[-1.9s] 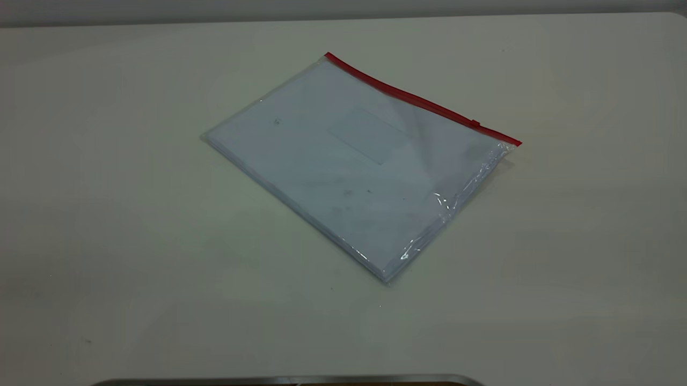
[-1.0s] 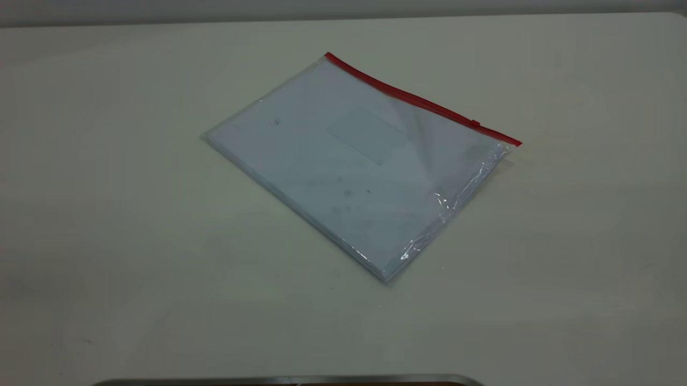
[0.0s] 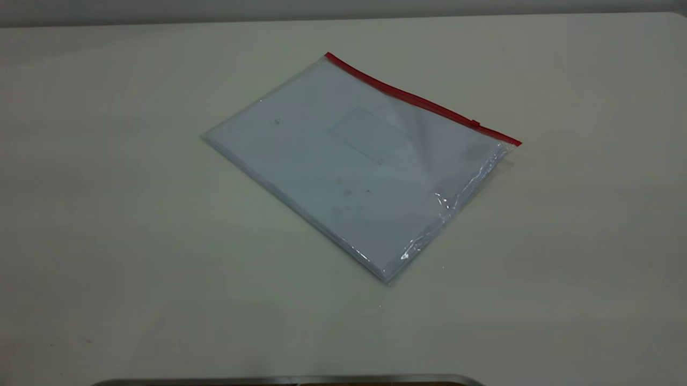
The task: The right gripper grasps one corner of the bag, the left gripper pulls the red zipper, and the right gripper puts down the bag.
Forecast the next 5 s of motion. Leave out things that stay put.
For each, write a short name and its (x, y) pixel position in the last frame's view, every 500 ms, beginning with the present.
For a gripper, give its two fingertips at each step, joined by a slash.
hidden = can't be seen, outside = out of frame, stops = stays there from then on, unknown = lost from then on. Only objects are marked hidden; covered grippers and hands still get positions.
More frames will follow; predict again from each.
clear plastic bag with red zipper: (362, 161) (362, 161) (362, 161) (362, 161) (362, 161) (362, 161) (362, 161) (358, 157) (344, 145) (313, 151) (281, 173)
robot's left gripper: outside outside outside outside outside outside outside outside outside (253, 7)/(269, 40) (309, 40)/(315, 80)
robot's right gripper: outside outside (654, 64)/outside (493, 145)/(525, 150) (502, 127)/(526, 138) (495, 158)/(518, 167) (497, 154)/(520, 164) (470, 152)/(488, 161) (448, 120)/(449, 120) (407, 91)/(407, 90) (369, 103)/(369, 102)

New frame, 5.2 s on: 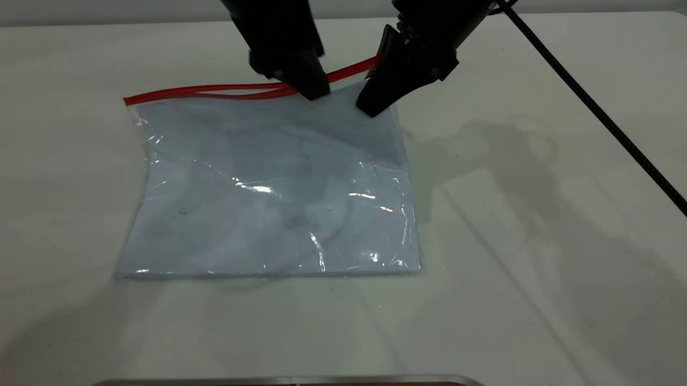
clear plastic bag with red zipper: (273, 180) (279, 187) (286, 187) (294, 188) (317, 180) (359, 163) (390, 153) (387, 166) (385, 178) (383, 186) (383, 186)
robot's left gripper: (323, 51)/(328, 89) (354, 67)/(356, 95) (356, 74)/(357, 85) (356, 75)/(357, 83) (347, 75)/(347, 79) (289, 80)/(290, 84) (231, 84)/(232, 88) (209, 22)/(229, 40) outside outside outside
robot's right gripper: (365, 106)/(365, 105) (369, 109)/(369, 108) (384, 102)/(383, 100) (390, 101)/(389, 100) (400, 92)/(400, 91) (475, 60)/(475, 59) (500, 48)/(502, 47) outside outside stops

